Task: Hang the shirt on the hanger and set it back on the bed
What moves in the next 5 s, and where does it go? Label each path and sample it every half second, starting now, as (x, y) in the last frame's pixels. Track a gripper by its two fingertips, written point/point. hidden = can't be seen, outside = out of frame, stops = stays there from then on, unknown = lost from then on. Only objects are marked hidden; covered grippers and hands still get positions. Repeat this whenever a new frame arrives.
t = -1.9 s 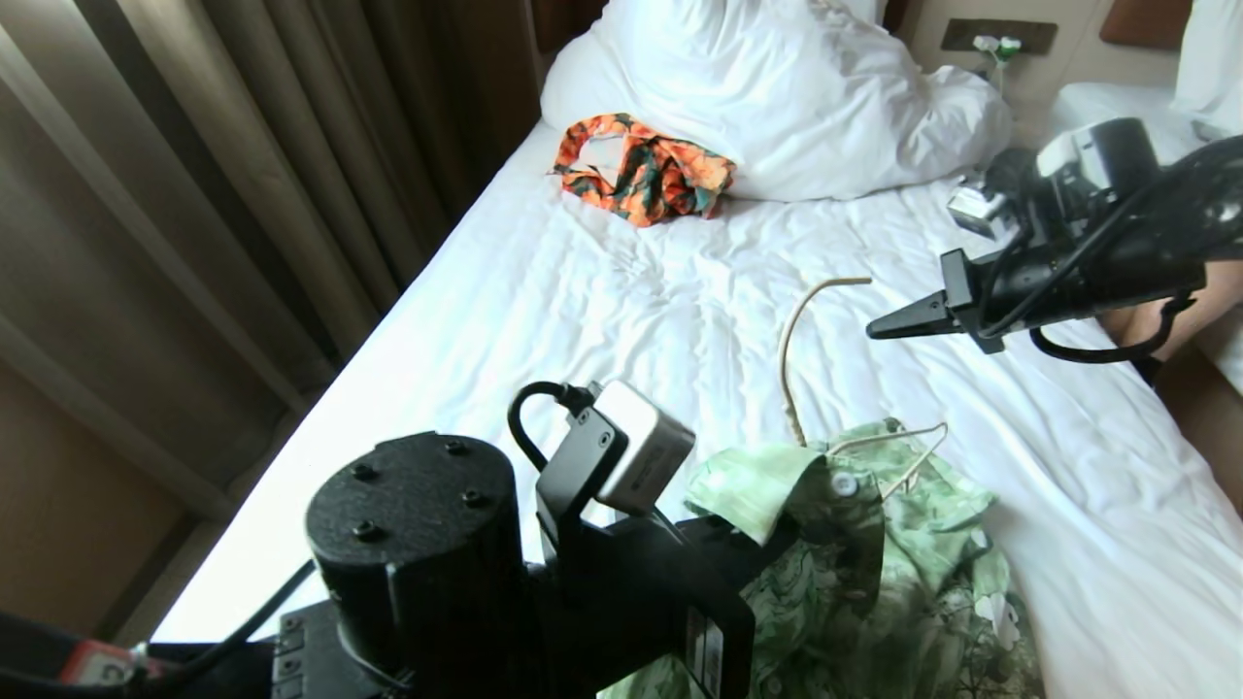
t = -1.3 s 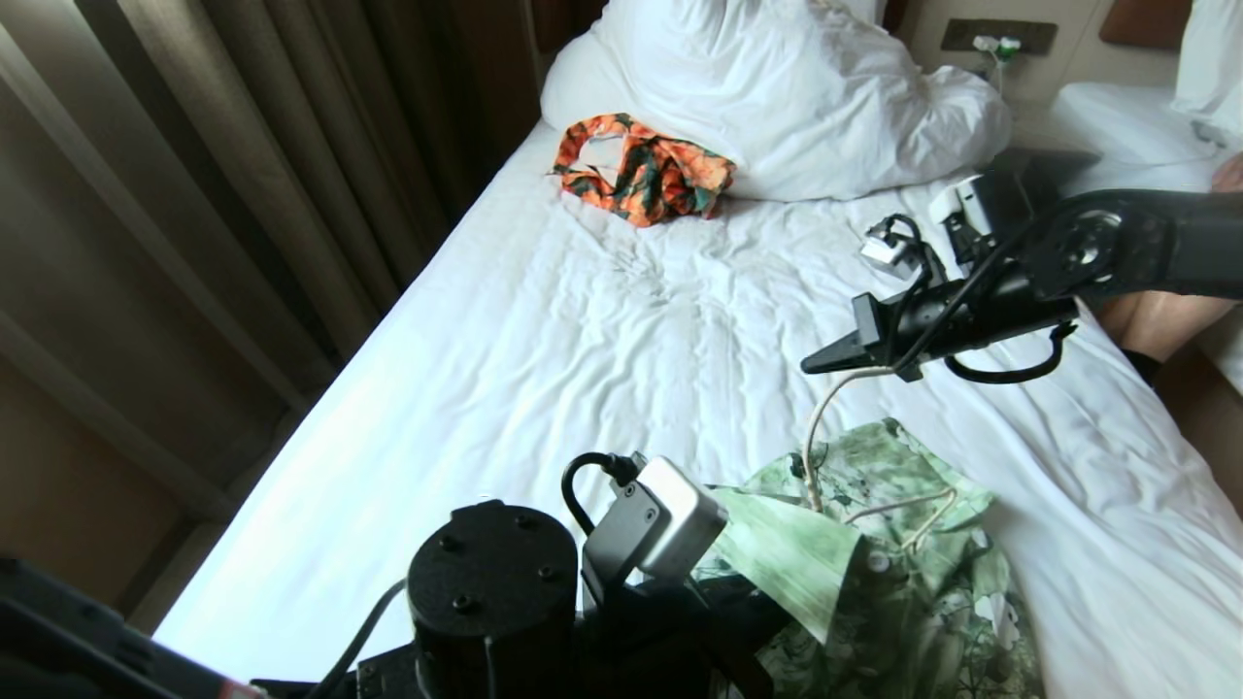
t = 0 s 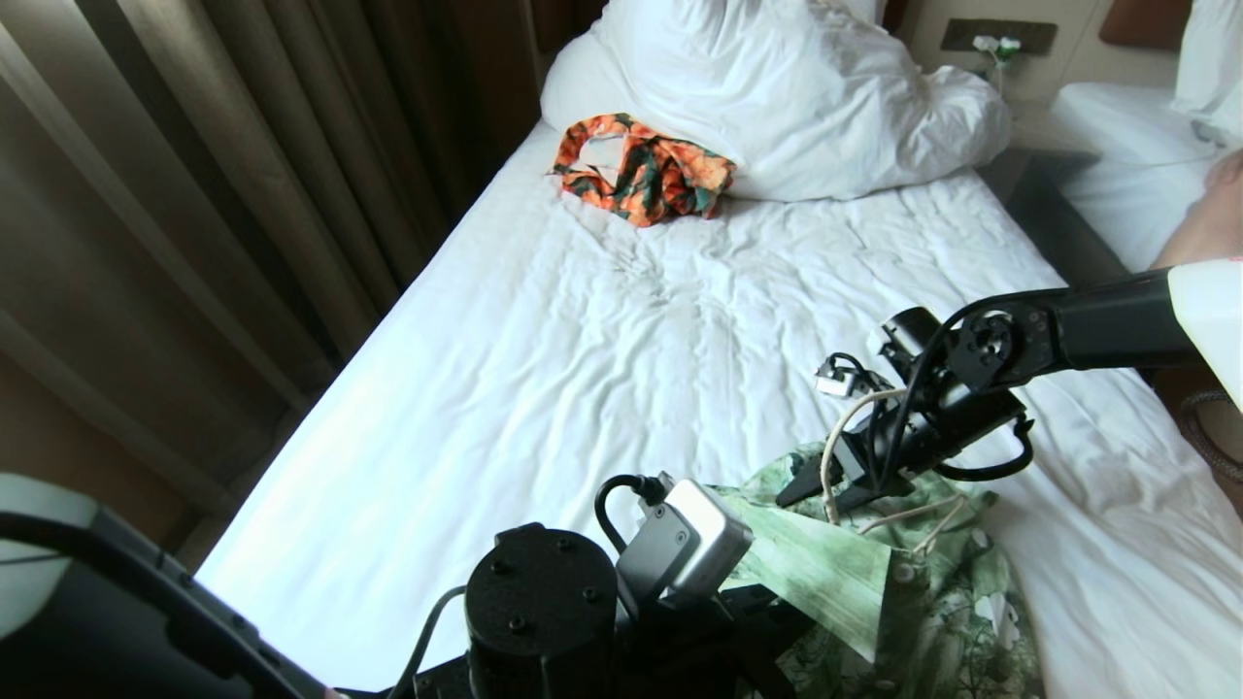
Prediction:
green patterned shirt: (855, 592) (855, 592) (855, 592) (855, 592) (856, 592) (855, 591) (856, 587) (858, 583) (860, 579) (847, 574) (845, 564)
beige wire hanger: (831, 555) (831, 557) (833, 561) (837, 563) (842, 560) (840, 548) (823, 537) (804, 527) (785, 516) (754, 493) (745, 479)
robot's left gripper: (817, 590)/(822, 596) (817, 592)/(823, 598) (819, 596)/(824, 601) (823, 598)/(829, 603) (826, 594)/(832, 599) (824, 588)/(830, 594) (804, 586)/(810, 592) (782, 566)/(788, 572) (761, 564)/(768, 570) (736, 546)/(742, 552) (724, 524)/(730, 529)
robot's right gripper: (781, 509)/(831, 514) (767, 517)/(816, 526) (766, 515)/(813, 526) (773, 520)/(799, 527) (775, 533)/(775, 533) (804, 497)/(805, 498) (821, 473)/(822, 473) (848, 455)/(848, 455) (872, 446)/(873, 447) (891, 437)/(892, 437) (923, 412)/(924, 412)

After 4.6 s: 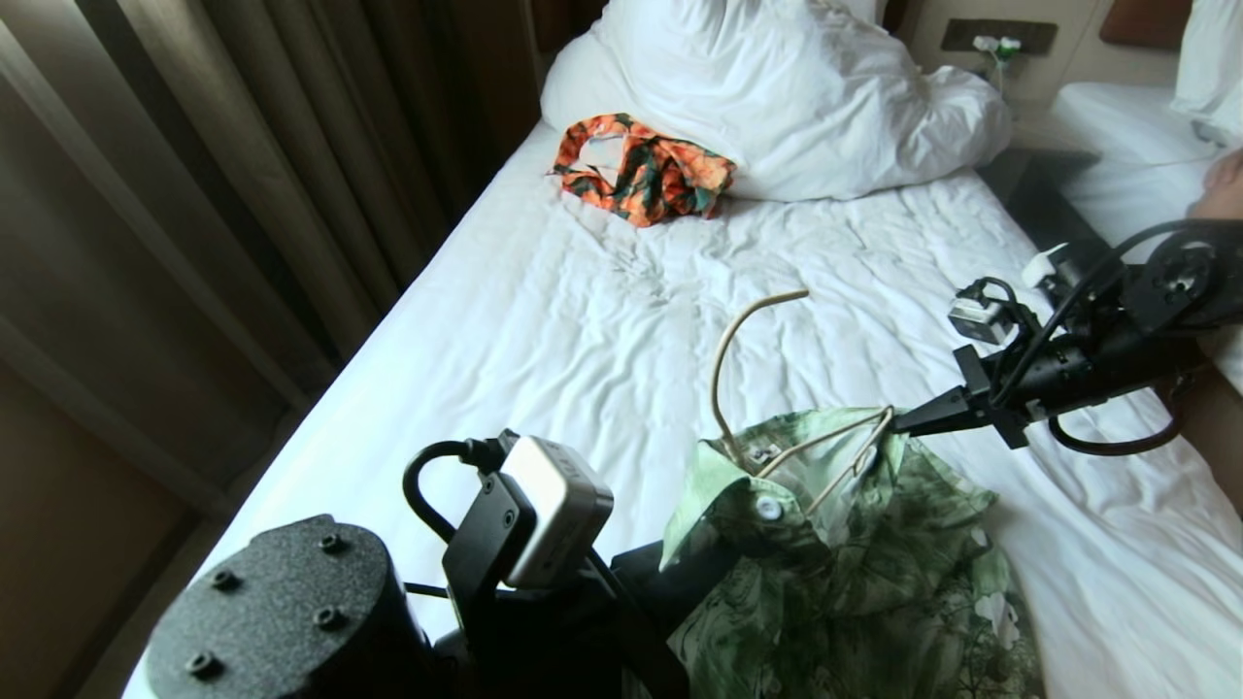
green patterned shirt: (845, 573) (845, 563) (851, 555) (860, 539) (868, 516) (883, 506) (886, 499) (895, 479) (894, 443) (882, 417) (872, 404)
beige wire hanger: (750, 489) (744, 478) (744, 482) (762, 482) (790, 452) (832, 448) (872, 395) (904, 325) (909, 260) (899, 215) (891, 191)
robot's left gripper: (729, 538)/(735, 543) (723, 521)/(730, 527) (721, 529)/(728, 535) (738, 536)/(745, 542) (765, 501)/(772, 507) (811, 504)/(819, 509) (857, 420)/(865, 424) (895, 364)/(903, 367) (900, 311)/(909, 314) (884, 258)/(894, 259) (875, 230)/(885, 231)
robot's right gripper: (897, 433)/(897, 434) (930, 406)/(931, 406) (944, 368)/(945, 369) (964, 333)/(964, 334) (998, 298)/(998, 299) (1015, 279)/(1015, 280) (1012, 281)/(1012, 281) (1061, 269)/(1060, 269) (1100, 293)/(1098, 293) (1094, 317)/(1092, 316) (1143, 319)/(1077, 305)

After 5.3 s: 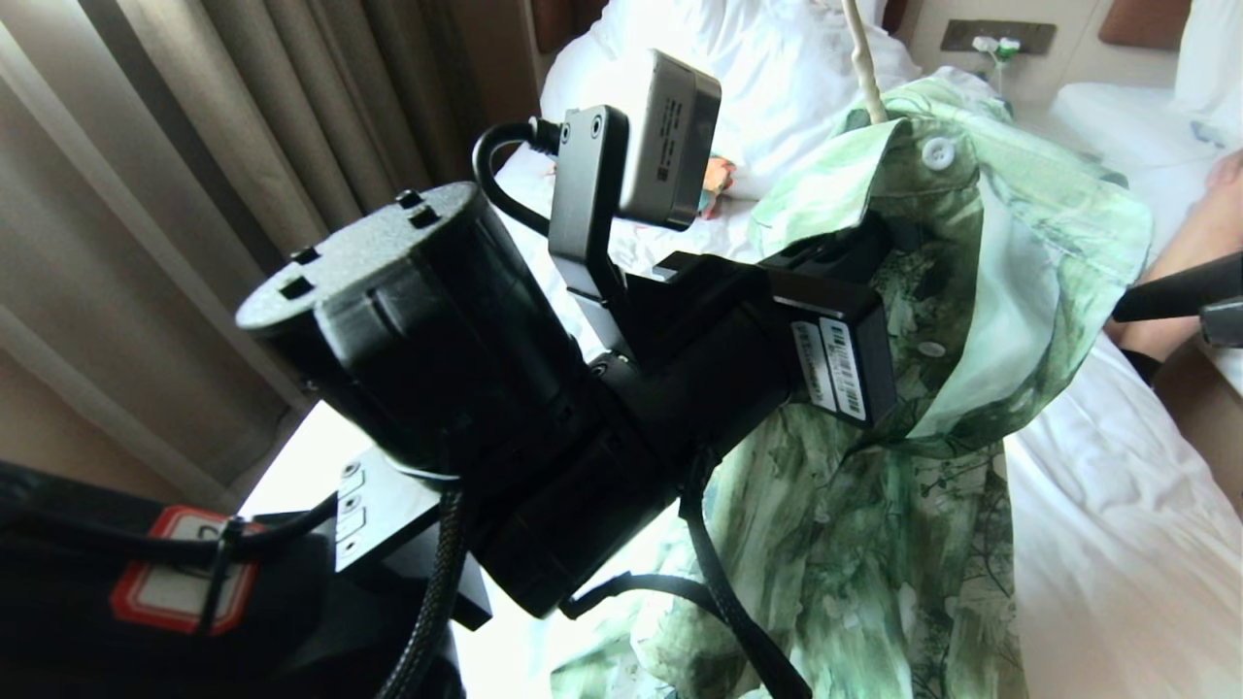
green patterned shirt: (870, 400) (870, 402) (870, 408) (870, 408) (860, 408) (840, 414) (822, 419) (792, 428) (778, 423) (780, 411) (781, 402)
beige wire hanger: (889, 184) (891, 186) (897, 190) (899, 183) (884, 183) (866, 184) (866, 176) (863, 171) (862, 158) (869, 149) (876, 143)
robot's left gripper: (875, 228)/(885, 229) (878, 231)/(888, 232) (883, 233)/(894, 234) (886, 225)/(896, 226) (874, 223)/(884, 224) (871, 233)/(880, 235) (840, 252)/(859, 257) (753, 239)/(884, 287) (551, 205)/(662, 238) (351, 262)/(353, 262) (197, 321)/(199, 321)
robot's right gripper: (1205, 329)/(1114, 306) outside (1148, 71)/(1148, 70) (955, 68)/(996, 23) (809, 110)/(864, 62) (819, 104)/(823, 101) (821, 92)/(825, 89) (824, 83)/(828, 80) (826, 70)/(830, 67) (843, 40)/(847, 38) (867, 13)/(871, 10)

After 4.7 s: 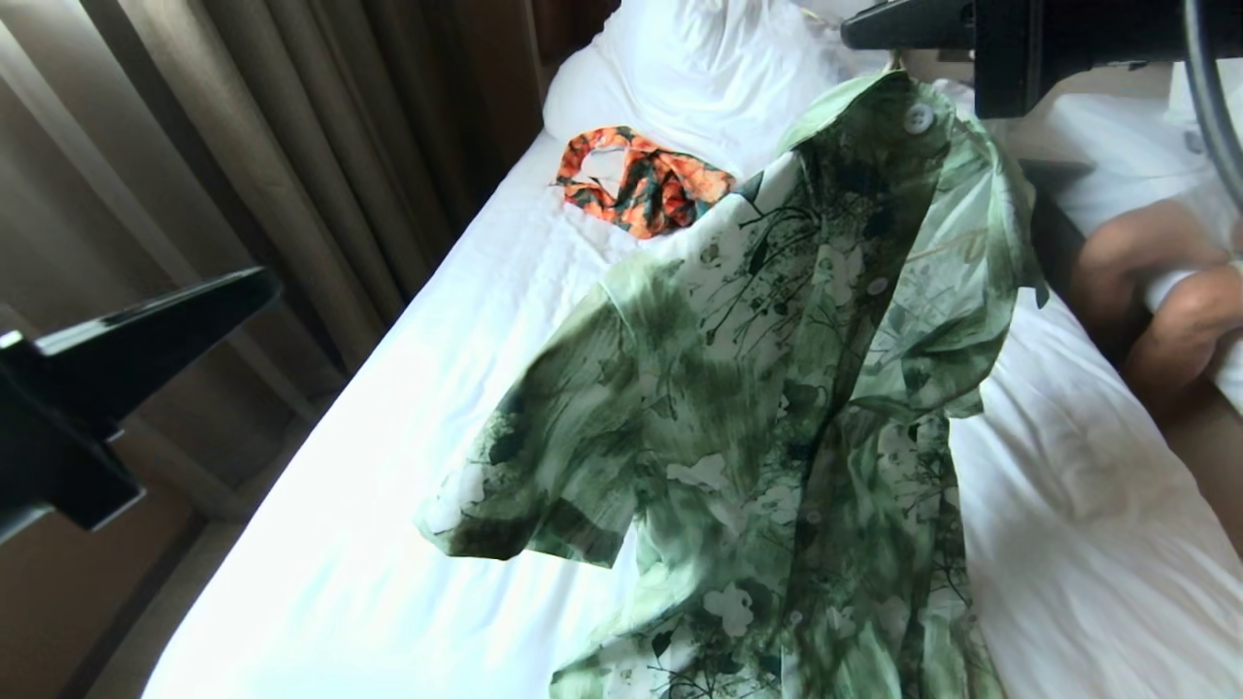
green patterned shirt: (781, 408) (781, 397) (783, 359) (774, 339) (800, 338) (807, 352) (811, 360) (810, 364) (810, 365) (796, 363) (791, 365)
beige wire hanger: (872, 148) (879, 140) (894, 124) (899, 126) (913, 136) (902, 165) (893, 182) (888, 189) (888, 190) (892, 182) (893, 176)
robot's left gripper: (282, 288)/(284, 289) (186, 333)/(187, 333) (168, 344)/(170, 344) (158, 347)/(160, 347) (198, 365)/(199, 366) (394, 336)/(395, 337) (522, 344)/(575, 361) (561, 337)/(639, 366) (593, 346)/(648, 366) (594, 355)/(596, 356) (542, 369)/(543, 370)
robot's right gripper: (852, 30)/(856, 27) (875, 3)/(879, 0) outside outside outside (914, 23)/(918, 21) (900, 49)/(904, 47) (894, 66)/(898, 64) (892, 66)/(896, 64) (902, 53)/(906, 51) (907, 45)/(911, 43)

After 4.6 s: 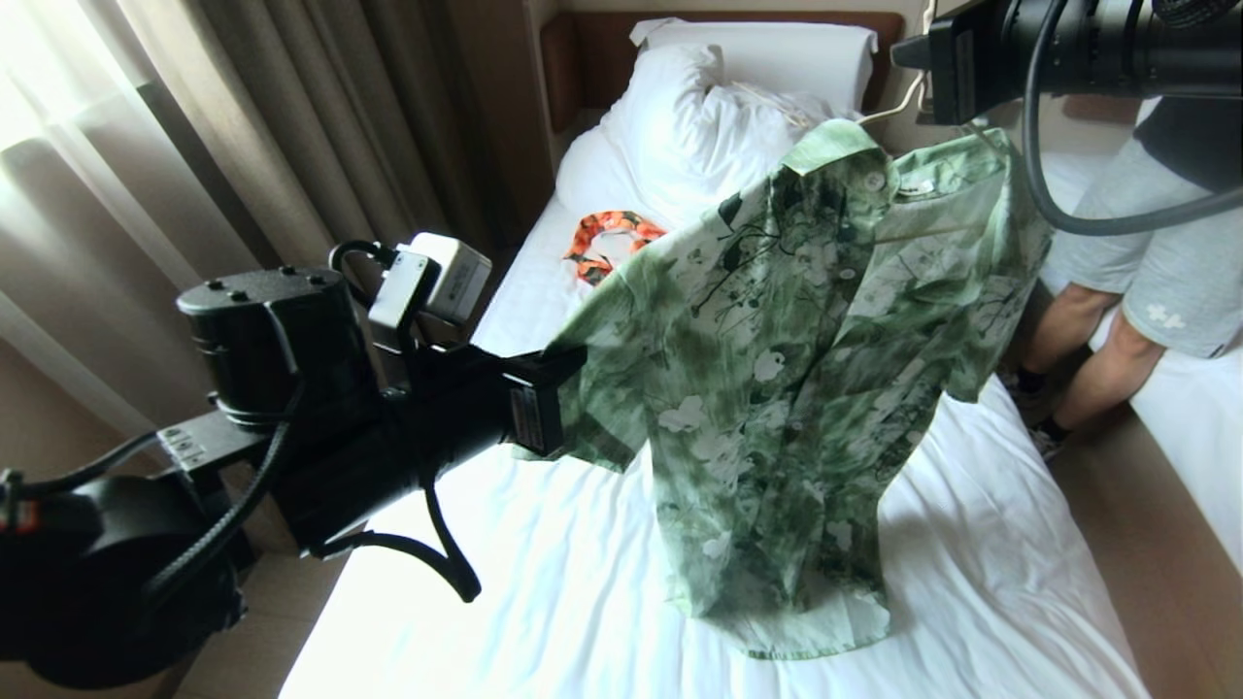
green patterned shirt: (792, 363) (791, 365) (790, 367) (787, 364) (781, 339) (776, 319) (775, 311) (777, 311) (765, 326) (749, 361) (734, 393)
beige wire hanger: (893, 181) (893, 175) (892, 169) (890, 158) (883, 125) (877, 106) (874, 101) (874, 105) (857, 130) (806, 179) (760, 234)
robot's left gripper: (581, 356)/(582, 356) (536, 376)/(537, 376) (494, 348)/(537, 361) (406, 352)/(457, 363) (278, 373)/(280, 373) (169, 482)/(171, 482) (143, 483)/(145, 483) (138, 477)/(140, 477) (225, 406)/(227, 406) (487, 359)/(489, 359) (625, 321)/(674, 328)
robot's right gripper: (902, 53)/(906, 51) (907, 44)/(911, 42) (905, 44)/(909, 41) (906, 36)/(910, 34) outside outside outside outside outside (824, 55)/(828, 53) (765, 130)/(769, 128)

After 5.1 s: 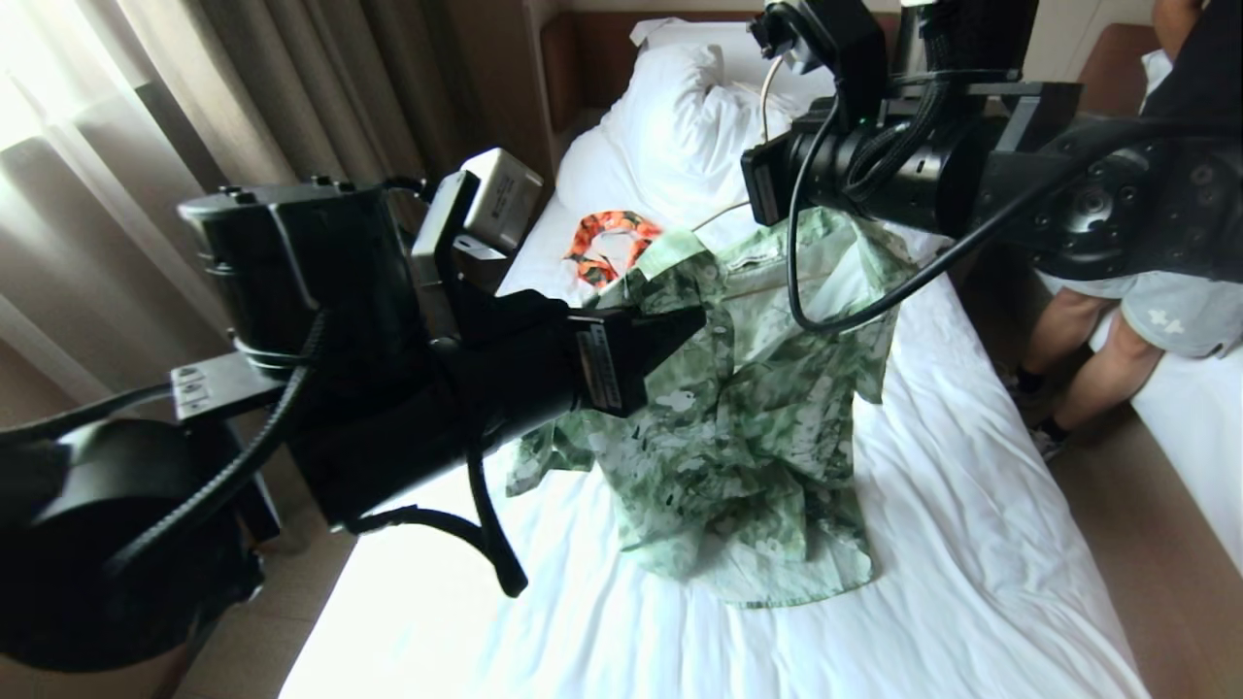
beige wire hanger: (748, 249) (744, 253) (746, 253) (756, 244) (765, 237) (773, 233) (781, 229) (775, 236) (770, 244) stops
robot's left gripper: (638, 314)/(700, 320) (668, 303)/(757, 307) (670, 301)/(771, 307) (654, 290)/(764, 300) (646, 289)/(759, 303) (659, 287)/(746, 299) (695, 282)/(697, 282) (661, 293)/(662, 293) (520, 324)/(522, 325) (493, 332)/(495, 332) (593, 310)/(652, 311)

